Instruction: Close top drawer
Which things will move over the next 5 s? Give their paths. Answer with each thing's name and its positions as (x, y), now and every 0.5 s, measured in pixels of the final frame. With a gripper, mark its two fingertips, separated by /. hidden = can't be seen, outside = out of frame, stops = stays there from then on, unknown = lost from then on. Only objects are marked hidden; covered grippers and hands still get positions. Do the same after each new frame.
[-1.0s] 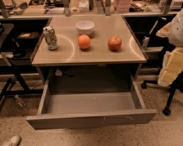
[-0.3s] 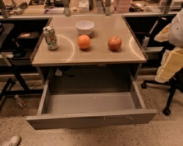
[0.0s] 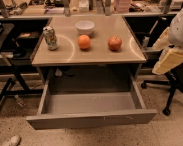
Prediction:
grey wooden drawer: (91, 96) (91, 96) (91, 96) (91, 96) (91, 96) (91, 96) (91, 96) (91, 96) (91, 96) (91, 91) (91, 88)
gripper with yellow padded fingers: (155, 72)/(153, 48) (154, 63)/(152, 56) (155, 62)/(153, 58) (152, 85)/(150, 80) (146, 117)/(144, 112) (142, 121)/(140, 115) (131, 131)/(128, 126) (123, 129)/(121, 124) (118, 126)/(116, 121) (116, 121)/(114, 117) (115, 116)/(114, 112)

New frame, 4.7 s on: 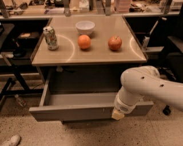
grey wooden drawer: (91, 90) (90, 86) (90, 85) (90, 85) (90, 82) (90, 79) (90, 76) (90, 74) (90, 73) (89, 71) (89, 68)
gripper with yellow padded fingers: (115, 118)/(114, 114) (115, 115)/(114, 111) (117, 113)/(115, 110) (119, 111)/(118, 107) (120, 106)/(119, 102) (120, 102)/(118, 98) (119, 100)/(118, 96) (118, 96)/(117, 92) (117, 91)/(115, 88) (116, 88)/(115, 85) (116, 85)/(114, 82)

